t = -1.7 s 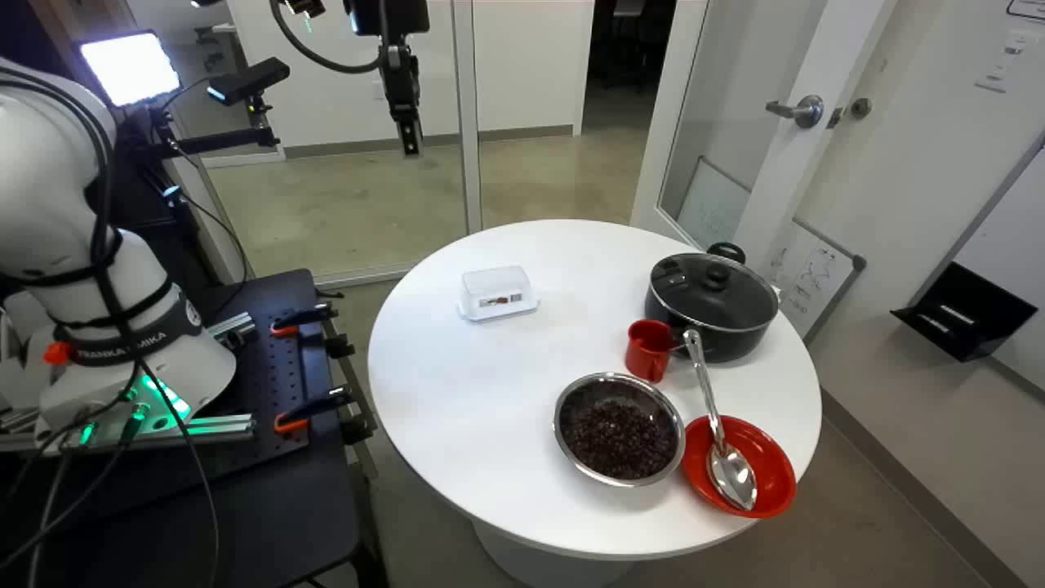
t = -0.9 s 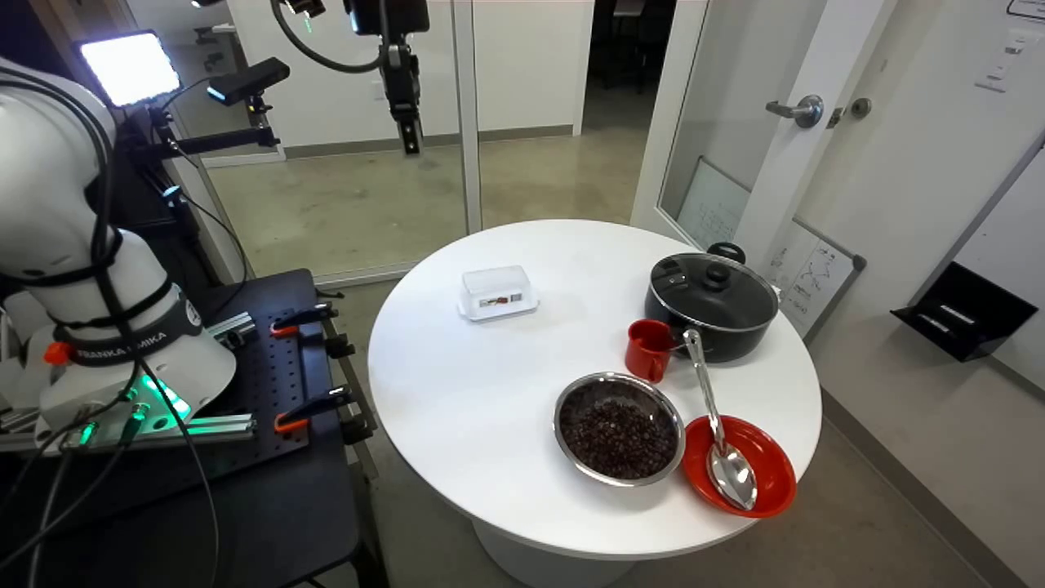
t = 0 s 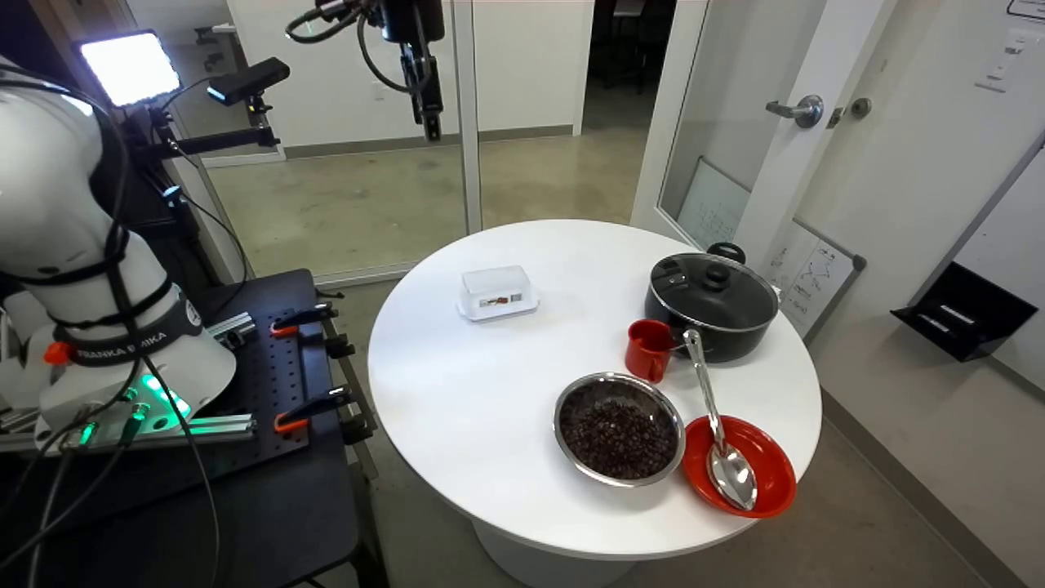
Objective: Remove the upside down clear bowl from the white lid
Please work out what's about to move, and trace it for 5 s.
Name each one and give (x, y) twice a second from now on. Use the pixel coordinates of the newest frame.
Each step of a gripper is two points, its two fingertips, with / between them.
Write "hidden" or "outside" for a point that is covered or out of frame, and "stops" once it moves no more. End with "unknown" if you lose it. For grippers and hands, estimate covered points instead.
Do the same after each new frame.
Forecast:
gripper: (436, 142)/(426, 124) (454, 162)/(438, 144) (453, 183)/(447, 163) (457, 186)/(454, 166) (471, 198)/(465, 179) (485, 215)/(469, 191) (494, 232)/(475, 211) (495, 242)/(484, 224) (492, 254)/(482, 235) (492, 261)/(479, 241) (490, 267)/(473, 248)

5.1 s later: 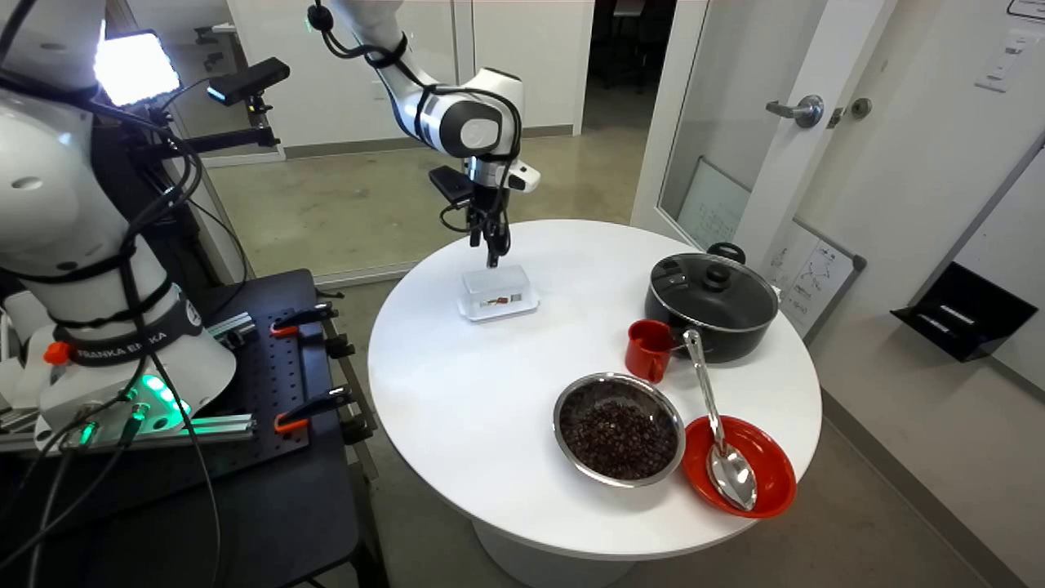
gripper: (492, 267)/(475, 247) (497, 270)/(483, 250) (501, 276)/(488, 255) (503, 280)/(490, 259) (503, 284)/(490, 263) (502, 289)/(488, 268) (501, 292)/(488, 271) stops

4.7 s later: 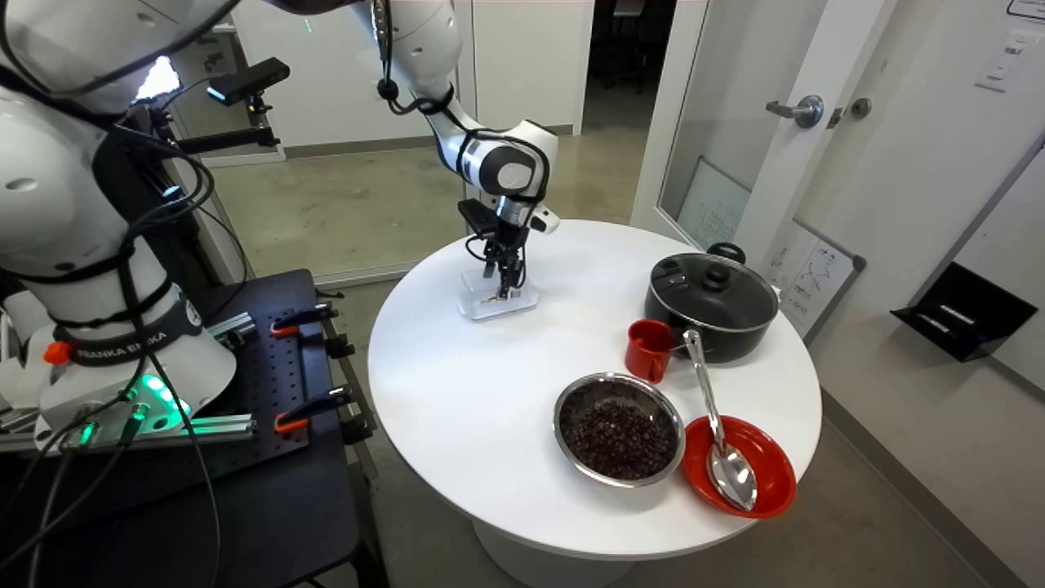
clear plastic bowl: (496, 287) (501, 269) (505, 254) (513, 263) (520, 271) (525, 281) (521, 298) (521, 306) (519, 317) (517, 325) (515, 330)
gripper: (501, 298)/(488, 279) (501, 294)/(488, 275) (513, 262)/(499, 245) (530, 251)/(515, 233) (535, 271)/(518, 250) (536, 297)/(520, 277) (533, 313)/(518, 292) (535, 317)/(520, 296) (531, 325)/(516, 304) (529, 330)/(514, 308) (526, 335)/(511, 313)

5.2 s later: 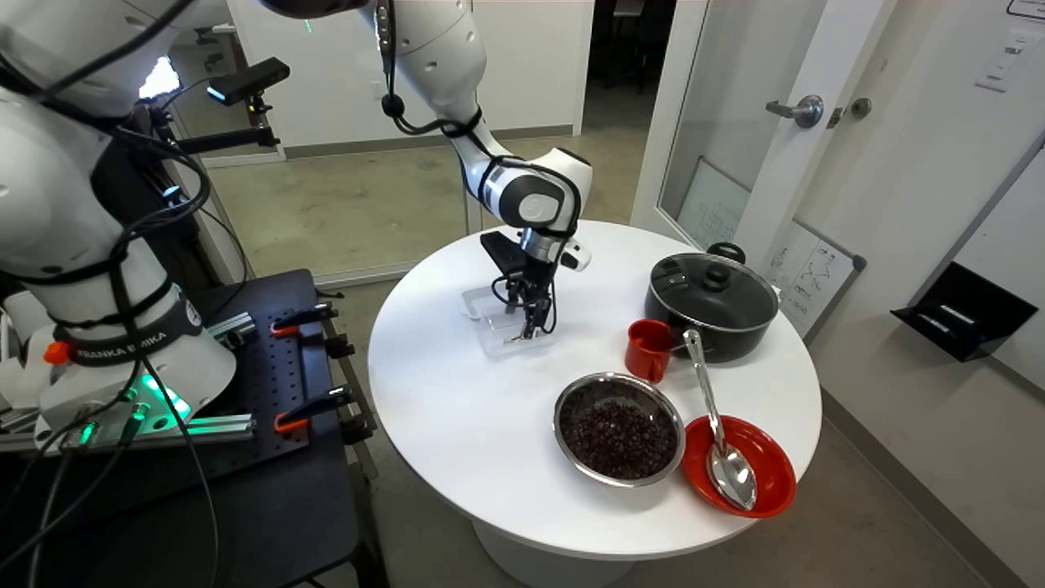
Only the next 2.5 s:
gripper: (525, 337)/(510, 315) (527, 339)/(512, 317) (528, 341)/(511, 316) (539, 318)/(521, 296) (536, 247)/(515, 233) (526, 205)/(507, 188)

